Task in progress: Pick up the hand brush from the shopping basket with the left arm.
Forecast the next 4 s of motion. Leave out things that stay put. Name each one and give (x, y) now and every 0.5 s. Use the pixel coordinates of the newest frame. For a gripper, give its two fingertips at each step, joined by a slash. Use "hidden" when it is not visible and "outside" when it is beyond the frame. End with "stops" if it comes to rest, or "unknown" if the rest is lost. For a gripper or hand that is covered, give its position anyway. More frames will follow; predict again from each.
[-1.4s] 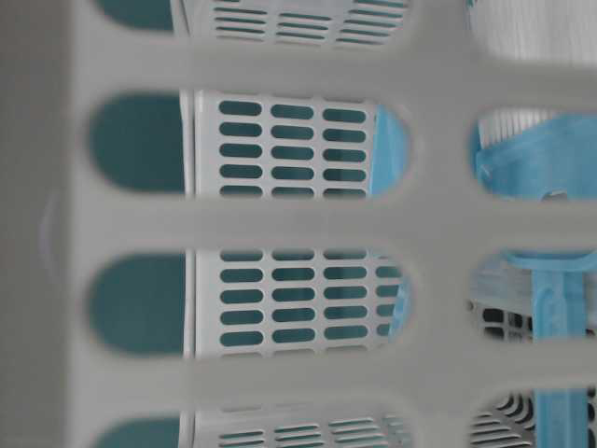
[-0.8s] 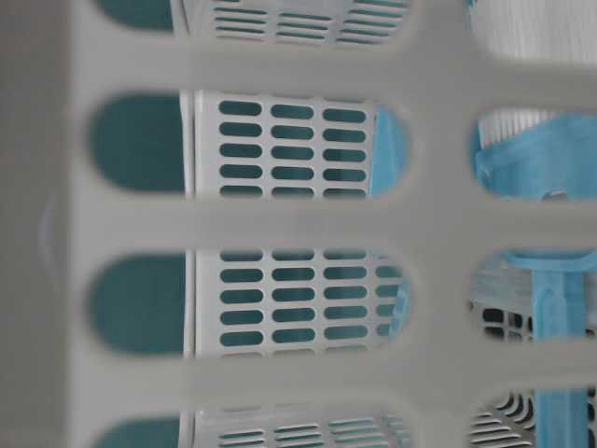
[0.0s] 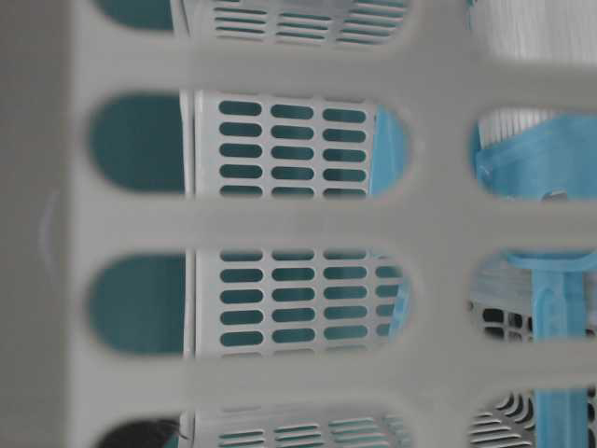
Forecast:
blue hand brush with white bristles: (554, 215) (554, 215) (554, 215) (551, 215) (481, 208) (250, 181) hidden hidden hidden
black robot gripper: outside outside (586, 390)/(593, 435) (588, 393)/(591, 420) (526, 389)/(535, 416) (312, 357)/(322, 401) outside outside outside

